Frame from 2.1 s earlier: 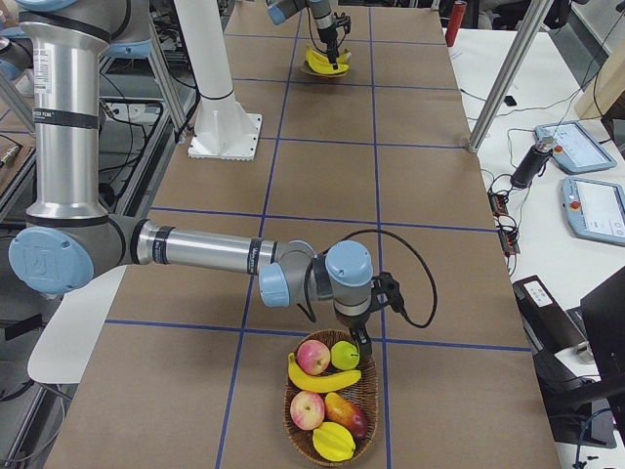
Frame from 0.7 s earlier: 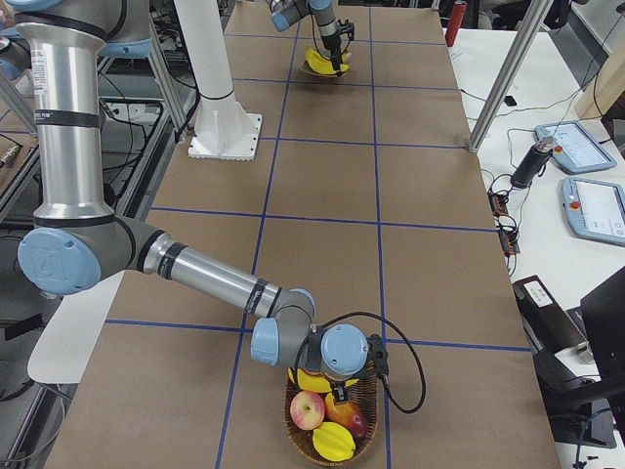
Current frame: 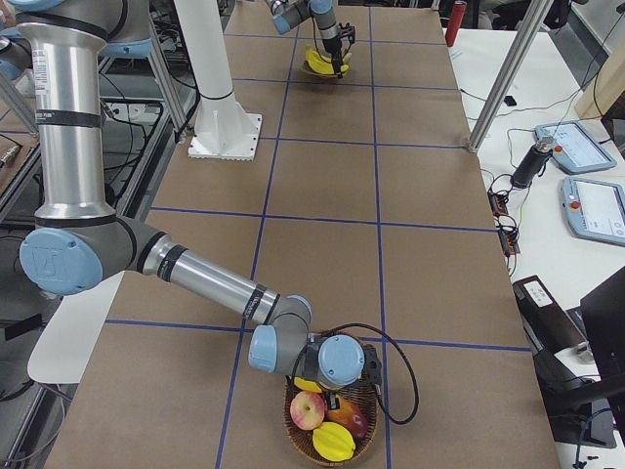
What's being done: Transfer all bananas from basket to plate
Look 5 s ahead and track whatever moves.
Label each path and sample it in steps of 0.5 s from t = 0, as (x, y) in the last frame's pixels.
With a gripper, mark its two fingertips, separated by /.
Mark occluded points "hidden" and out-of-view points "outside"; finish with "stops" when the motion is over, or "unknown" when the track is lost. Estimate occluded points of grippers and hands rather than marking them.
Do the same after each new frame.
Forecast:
yellow banana: (321, 378) (320, 376) (319, 374) (320, 372) (319, 371) (318, 370) (316, 370) (316, 369) (319, 366) (322, 363) (325, 361)
robot's right gripper: (324, 364)/(328, 394) (320, 365)/(323, 393) (323, 361)/(327, 387) (326, 357)/(331, 383) (326, 357)/(330, 383) (324, 358)/(328, 384) (321, 359)/(324, 386) (321, 361)/(324, 384) (324, 365)/(326, 377) (328, 360)/(330, 373) (333, 357)/(335, 371)

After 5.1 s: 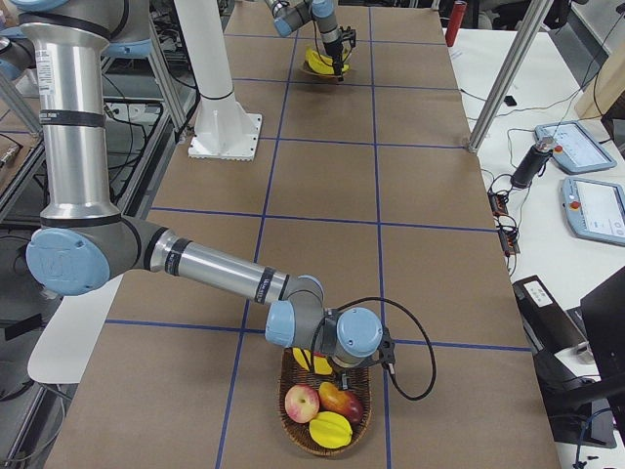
yellow banana: (325, 361) (338, 339) (350, 318) (362, 267) (373, 205) (370, 168) (362, 138) (354, 113) (349, 102) (345, 94) (341, 87)
robot's left gripper: (341, 69)/(340, 80) (340, 69)/(340, 81) (340, 69)/(340, 81) (343, 72)/(342, 82) (344, 76)/(345, 84) (340, 79)/(342, 83) (332, 78)/(336, 79) (322, 74)/(328, 68) (320, 73)/(329, 64) (318, 73)/(328, 63) (309, 79)/(318, 69)
robot's right gripper: (334, 358)/(336, 371) (339, 360)/(341, 374) (352, 325)/(354, 339) (374, 267)/(376, 280) (379, 204)/(379, 216) (375, 152)/(374, 162) (362, 123)/(361, 133) (352, 108)/(351, 118) (346, 98)/(345, 107) (337, 89)/(338, 98) (335, 84)/(336, 93)

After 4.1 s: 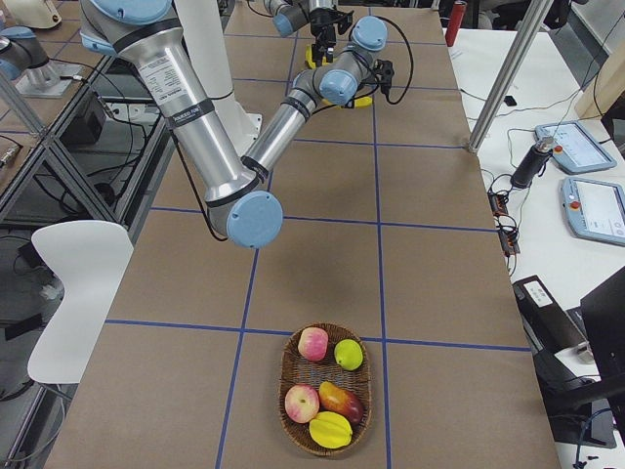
yellow banana: (348, 100) (344, 93) (340, 86) (336, 80) (333, 76) (333, 76) (333, 77) (334, 78) (335, 78) (336, 78) (345, 72)
robot's left gripper: (320, 73)/(329, 63) (317, 75)/(326, 64) (308, 79)/(317, 70) (309, 83)/(317, 73) (309, 85)/(318, 75) (306, 90)/(314, 81) (303, 92)/(310, 85) (304, 92)/(308, 89) (305, 92)/(308, 88) (307, 92)/(311, 89) (326, 87)/(330, 84)
robot's right gripper: (344, 97)/(344, 106) (336, 87)/(337, 97) (334, 83)/(336, 93) (331, 80)/(333, 90) (328, 78)/(330, 88) (328, 78)/(330, 87) (328, 78)/(330, 88) (328, 80)/(330, 90) (327, 72)/(331, 96) (332, 70)/(337, 97) (355, 79)/(357, 106)

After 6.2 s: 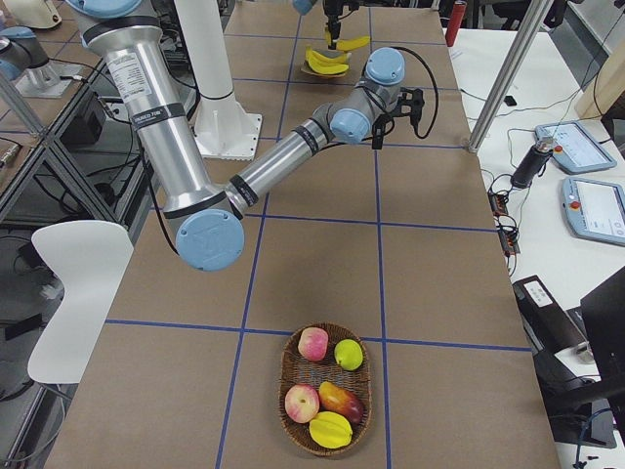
yellow banana: (348, 43) (337, 53) (332, 58) (330, 61) (330, 63) stops
robot's left gripper: (329, 50)/(332, 50) (320, 56)/(321, 57) (313, 63)/(315, 65) (313, 64)/(314, 66) (313, 66)/(314, 68) (313, 67)/(314, 69) (313, 68)/(314, 70) (313, 68)/(314, 70) (315, 64)/(317, 69) (318, 58)/(321, 62) (334, 42)/(336, 45)
robot's right gripper: (379, 117)/(377, 145) (380, 121)/(378, 148) (380, 122)/(378, 150) (380, 123)/(378, 150) (381, 124)/(378, 152) (381, 126)/(378, 153) stops

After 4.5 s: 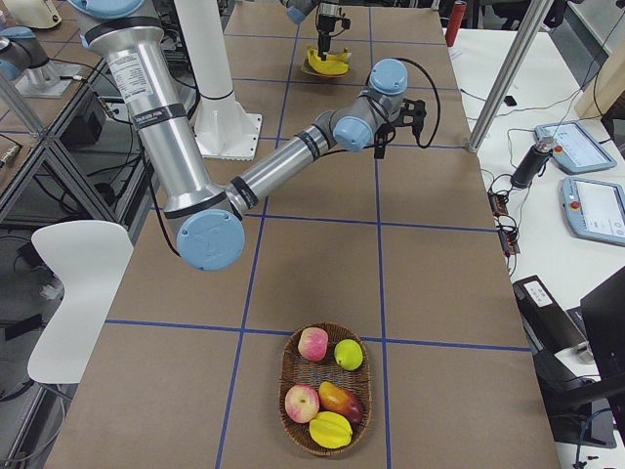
robot's left gripper: (318, 58)/(321, 62) (335, 41)/(337, 44) (361, 19)/(359, 26) outside/(363, 10) outside outside outside stops
robot's right gripper: (381, 127)/(379, 155) (383, 129)/(381, 157) (395, 160)/(396, 187) (386, 223)/(395, 248) (359, 267)/(364, 299) (345, 282)/(345, 316) (341, 289)/(340, 324) (339, 293)/(337, 328) (337, 298)/(334, 333) stops

